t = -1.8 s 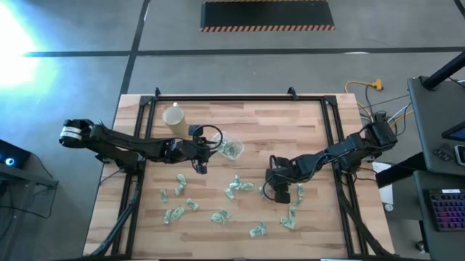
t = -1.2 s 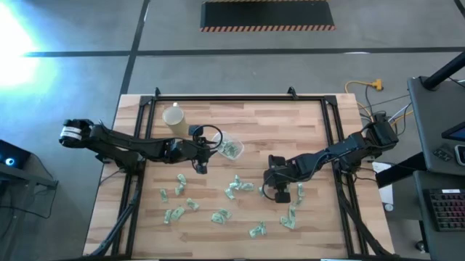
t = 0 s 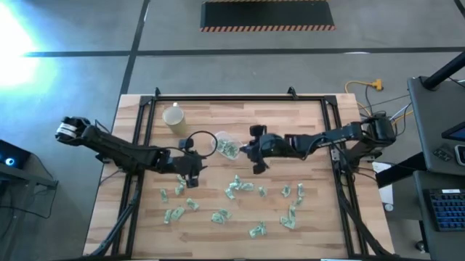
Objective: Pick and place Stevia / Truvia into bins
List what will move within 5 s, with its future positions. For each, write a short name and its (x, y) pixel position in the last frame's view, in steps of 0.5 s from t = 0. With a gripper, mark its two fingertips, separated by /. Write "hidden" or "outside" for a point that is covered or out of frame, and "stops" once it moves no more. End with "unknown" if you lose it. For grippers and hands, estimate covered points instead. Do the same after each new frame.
green sweetener packet: (238, 148) (235, 144) (231, 144) stops
robot's left gripper: (206, 159)/(207, 165) (202, 168)/(203, 174) (202, 169)/(203, 175) (201, 169)/(202, 175) (199, 171)/(200, 177) (189, 176)/(190, 182) (185, 178)/(186, 184) (184, 179)/(185, 185) (180, 178)/(181, 184) (183, 179)/(184, 184) (182, 181)/(183, 183)
robot's right gripper: (240, 148)/(240, 148) (238, 143)/(238, 143) (234, 143)/(234, 143) (232, 143)/(232, 143) (233, 145)/(233, 140) (243, 154)/(242, 149) (246, 161)/(244, 157) stops

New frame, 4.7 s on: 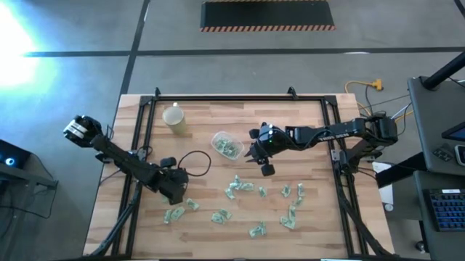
green sweetener packet: hidden hidden hidden (208, 149) (223, 144) stops
robot's left gripper: (183, 179)/(184, 184) (183, 182)/(183, 182) (193, 168)/(193, 168) (211, 152)/(211, 152) (220, 143)/(220, 143) (223, 141)/(223, 141) (223, 139)/(223, 144) (219, 142)/(219, 148) (218, 145)/(218, 152) (218, 149)/(218, 155) (217, 152)/(217, 159)
robot's right gripper: (246, 161)/(245, 158) (246, 161)/(245, 158) (248, 166)/(247, 163) (249, 174)/(249, 171) (250, 179)/(250, 176) (251, 179)/(250, 177) (255, 181)/(254, 178) (262, 193)/(262, 190) (263, 191)/(262, 186) stops

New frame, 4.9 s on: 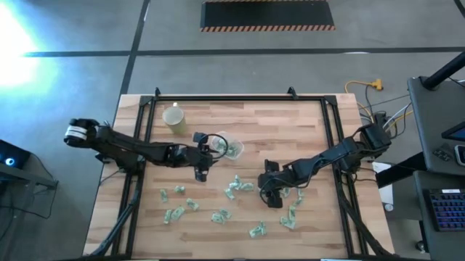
green sweetener packet: (262, 191) (262, 191) (262, 191) hidden (241, 153) (234, 147) stops
robot's left gripper: (218, 152)/(218, 158) (215, 154)/(215, 160) (214, 155)/(214, 162) (206, 159)/(206, 166) (203, 171)/(203, 178) (201, 178)/(202, 185) (200, 184)/(201, 191) (200, 184)/(201, 191) (189, 182)/(191, 188) (185, 183)/(186, 189) (183, 186)/(184, 193)
robot's right gripper: (263, 192)/(262, 185) (263, 189)/(262, 187) (260, 188)/(260, 188) (252, 166)/(252, 166) (243, 150)/(243, 150) (236, 146)/(236, 146) (235, 144)/(235, 144) (234, 143)/(234, 141) (241, 145)/(240, 140) (246, 151)/(245, 146) (246, 153)/(245, 148)

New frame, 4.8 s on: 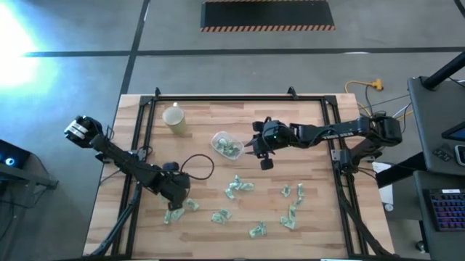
green sweetener packet: hidden hidden hidden (197, 168) (215, 154) (225, 145) stops
robot's left gripper: (183, 186)/(184, 192) (182, 187)/(183, 193) (182, 190)/(183, 191) (193, 172)/(193, 172) (211, 152)/(211, 152) (224, 139)/(224, 139) (225, 140)/(225, 140) (225, 137)/(226, 142) (219, 142)/(219, 149) (207, 153)/(207, 160) (205, 156)/(205, 163)
robot's right gripper: (246, 153)/(245, 148) (246, 152)/(245, 148) (247, 153)/(246, 149) (249, 154)/(249, 151) (250, 159)/(250, 157) (253, 162)/(252, 160) (254, 163)/(253, 160) (254, 163)/(254, 160) (253, 184)/(252, 181) (249, 185)/(248, 180) (250, 189)/(247, 181)

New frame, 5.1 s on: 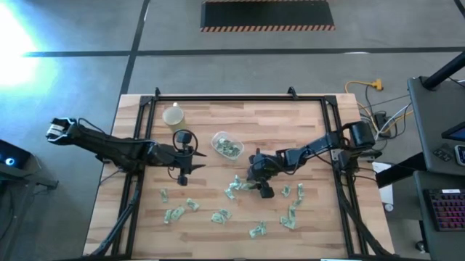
green sweetener packet: (247, 186) (246, 183) (246, 180) (238, 158) (233, 145) (231, 143) (230, 144) (230, 145) stops
robot's left gripper: (205, 156)/(205, 163) (205, 156)/(205, 163) (205, 156)/(205, 163) (205, 156)/(205, 163) (205, 156)/(205, 163) (205, 156)/(205, 163) (205, 156)/(205, 163) (205, 156)/(205, 163) (201, 160)/(200, 167) (189, 174)/(189, 180) (181, 190)/(180, 197)
robot's right gripper: (249, 188)/(247, 181) (250, 186)/(249, 183) (252, 179)/(252, 179) (244, 156)/(244, 156) (237, 143)/(237, 143) (236, 143)/(236, 143) (233, 144)/(233, 144) (233, 147)/(233, 145) (235, 149)/(235, 143) (241, 158)/(240, 153) (243, 163)/(242, 158)

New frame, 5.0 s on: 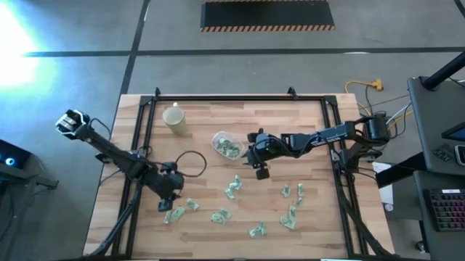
green sweetener packet: hidden hidden hidden hidden hidden hidden hidden (203, 159) (209, 155) (221, 150) (230, 145)
robot's left gripper: (181, 190)/(180, 197) (169, 199)/(169, 206) (165, 195)/(165, 201) (166, 193)/(166, 200) (166, 194)/(167, 200) (167, 197)/(167, 197) (173, 194)/(172, 194) (194, 168)/(194, 168) (219, 151)/(219, 151) (224, 139)/(224, 139) (224, 138)/(224, 138)

